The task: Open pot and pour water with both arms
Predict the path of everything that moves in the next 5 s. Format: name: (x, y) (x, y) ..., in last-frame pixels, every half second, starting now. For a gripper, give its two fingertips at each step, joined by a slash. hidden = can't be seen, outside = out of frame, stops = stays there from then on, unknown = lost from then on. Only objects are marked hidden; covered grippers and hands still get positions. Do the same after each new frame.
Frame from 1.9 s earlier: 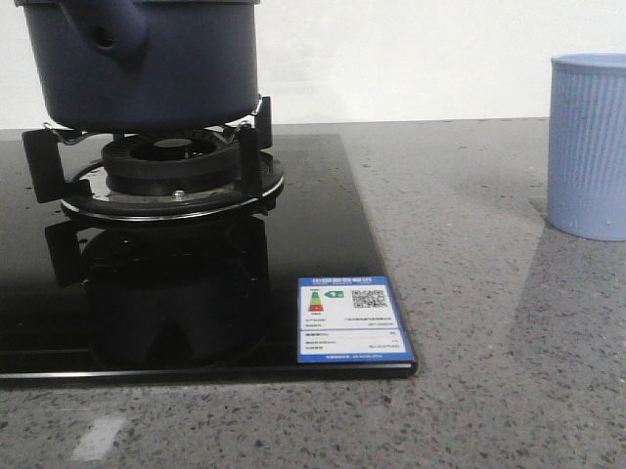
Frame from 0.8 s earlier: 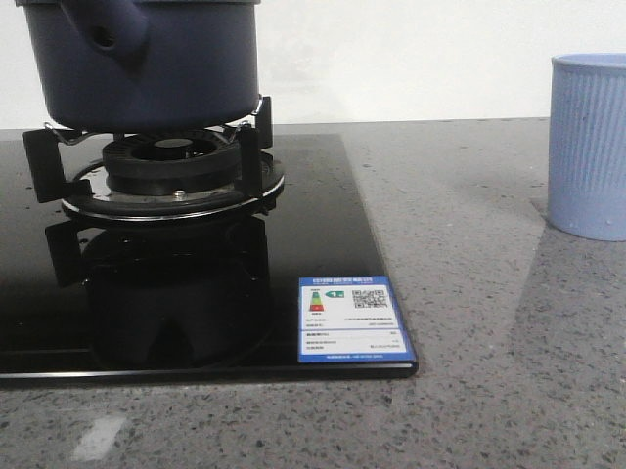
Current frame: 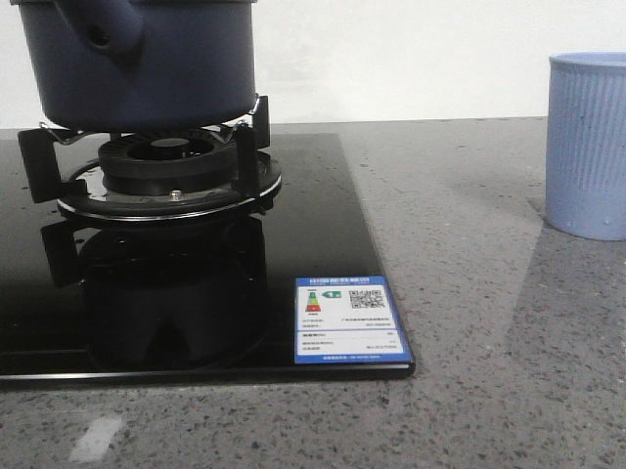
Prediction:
dark blue pot with handle: (143, 62) (143, 62) (143, 62) (143, 62) (143, 62) (143, 62) (147, 60) (151, 60) (155, 60) stops

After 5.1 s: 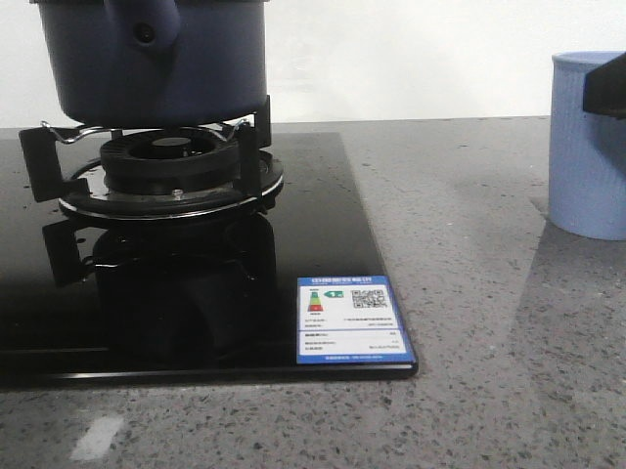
light blue ribbed cup: (603, 145) (603, 140) (594, 111) (546, 5) hidden hidden hidden hidden hidden hidden hidden
right black gripper: (586, 94)/(624, 83) (540, 119)/(602, 104) (542, 144)/(599, 123) outside outside outside outside outside outside outside outside

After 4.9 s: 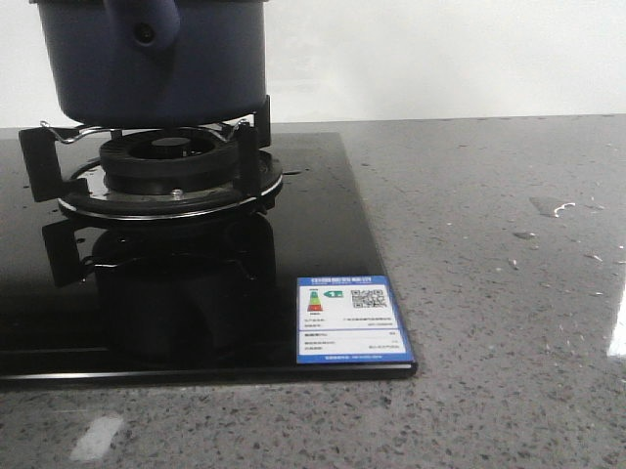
light blue ribbed cup: hidden hidden (507, 83) (535, 93) (554, 121) (557, 127) stops
right black gripper: outside outside (448, 73)/(468, 104) (468, 89)/(490, 117) (496, 50)/(541, 48) outside outside outside outside outside outside

